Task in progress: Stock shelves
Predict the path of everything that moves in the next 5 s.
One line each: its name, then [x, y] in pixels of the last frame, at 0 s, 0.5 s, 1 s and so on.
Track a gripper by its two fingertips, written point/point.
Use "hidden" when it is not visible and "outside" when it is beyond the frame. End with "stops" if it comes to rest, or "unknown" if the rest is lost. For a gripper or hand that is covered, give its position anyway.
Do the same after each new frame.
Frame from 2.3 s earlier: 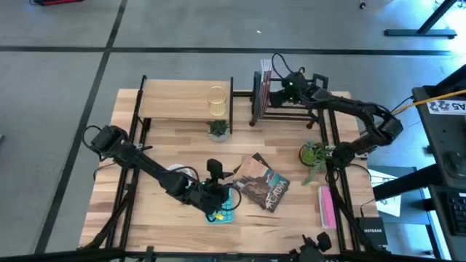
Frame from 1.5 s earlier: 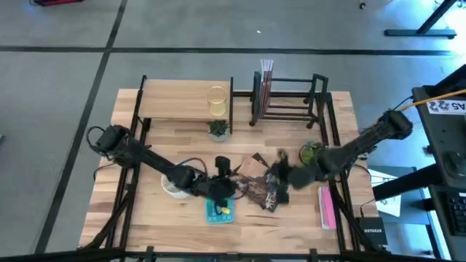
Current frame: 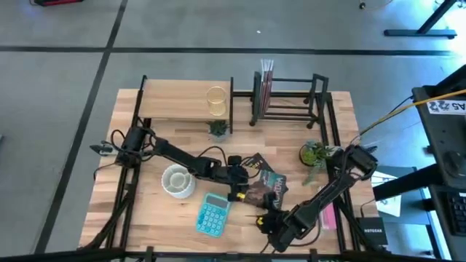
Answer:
brown paperback book: [261, 187] [262, 185] [263, 181] [267, 168] [283, 118] [304, 76] [291, 80] [282, 83] [277, 85] [273, 87] [269, 88]
left gripper: [245, 182]/[245, 186] [246, 181]/[246, 186] [242, 181]/[242, 185] [237, 172]/[238, 179] [230, 175]/[232, 184] stops
right gripper: [257, 205]/[265, 196] [256, 197]/[263, 192] [261, 192]/[266, 189] [274, 181]/[279, 178] [293, 137]/[297, 135] [305, 94]/[309, 93] [292, 95]/[296, 93] [282, 96]/[286, 93] [277, 98]/[281, 95] [274, 100]/[277, 97] [271, 102]/[275, 98]

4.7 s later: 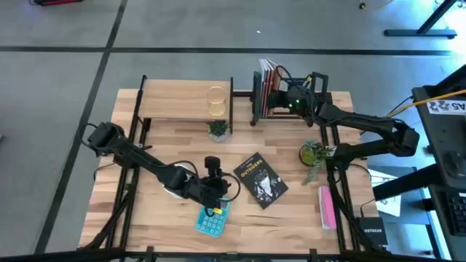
black paperback book: [260, 180] [260, 180] [260, 180] [260, 180] [260, 180] [261, 180] [255, 181] [250, 181] [252, 182] stops
left gripper: [229, 175]/[231, 184] [229, 175]/[231, 184] [229, 175]/[231, 184] [229, 175]/[231, 184] [233, 172]/[235, 182] [242, 175]/[242, 182] [242, 181]/[242, 185] stops
right gripper: [272, 100]/[276, 98] [269, 103]/[275, 98] [270, 102]/[276, 96] [271, 101]/[277, 94] [272, 157]/[271, 147] [268, 191]/[275, 180] [270, 194]/[278, 184] [262, 198]/[270, 190] [251, 200]/[261, 194] stops

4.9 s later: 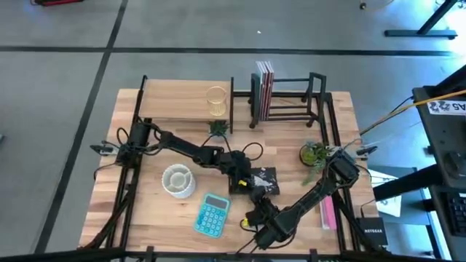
black paperback book: [254, 181] [255, 181] [256, 180] [256, 184] [254, 185] [253, 186] [254, 180] [265, 150] [276, 120] [284, 94] [281, 88]
left gripper: [244, 180]/[242, 184] [245, 181]/[243, 185] [245, 181]/[244, 185] [245, 184]/[244, 188] [244, 184]/[243, 187] [243, 183]/[241, 186] [241, 182]/[239, 185] [233, 180]/[233, 184] [226, 178]/[227, 183] [220, 175]/[222, 181] [221, 173]/[224, 179]
right gripper: [250, 197]/[258, 191] [251, 196]/[259, 191] [252, 194]/[260, 190] [251, 194]/[259, 190] [252, 195]/[259, 191] [253, 195]/[259, 192] [256, 190]/[261, 188] [269, 164]/[274, 162] [283, 139]/[287, 137] [292, 117]/[297, 114] [286, 108]/[291, 105]

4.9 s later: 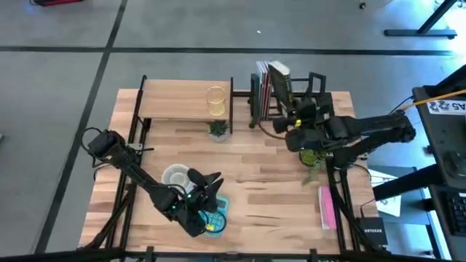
left gripper: [221, 172]/[224, 178] [221, 173]/[224, 180] [221, 174]/[224, 181] [222, 174]/[224, 180] [222, 174]/[224, 180] [222, 174]/[224, 180] [222, 175]/[224, 181] [221, 176]/[224, 182] [219, 176]/[222, 184] [198, 177]/[205, 186] [172, 178]/[183, 188]
right gripper: [287, 108]/[291, 106] [284, 104]/[289, 102] [281, 100]/[286, 98] [277, 101]/[281, 98] [274, 102]/[279, 98] [274, 104]/[278, 98] [274, 104]/[277, 98] [272, 106]/[275, 99] [273, 107]/[277, 98] [262, 130]/[265, 123] [248, 159]/[250, 154]

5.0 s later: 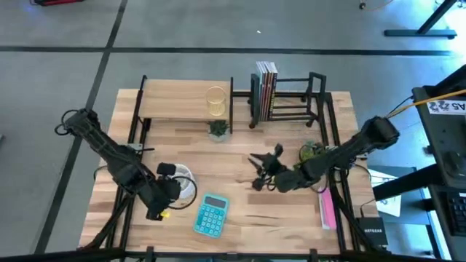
white pen holder: [178, 181] [178, 181] [180, 174] [180, 167] [182, 176] [182, 180] [182, 181] [182, 181] [182, 181] [184, 175] [186, 149]
left gripper: [172, 178]/[183, 188] [176, 182]/[186, 188] [179, 178]/[185, 182] [180, 171]/[184, 174] [181, 180]/[185, 182] [180, 183]/[187, 186] [179, 183]/[188, 188] [179, 183]/[190, 189] [181, 184]/[188, 188] [184, 180]/[188, 183] [187, 152]/[191, 154]
right gripper: [248, 159]/[250, 154] [243, 164]/[245, 159] [243, 164]/[245, 159] [242, 164]/[245, 160] stops

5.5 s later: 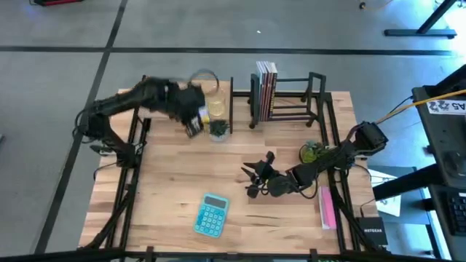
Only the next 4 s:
white pen holder: [189, 111] [159, 82] [153, 87] [153, 87] [153, 85] [153, 84] stops
left gripper: [191, 113]/[195, 113] [162, 82]/[166, 80] [156, 85]/[160, 84] [155, 85]/[161, 83] [153, 87]/[163, 85] [152, 90]/[164, 87] [167, 101]/[180, 98] [206, 125]/[219, 124] [208, 112]/[219, 112]

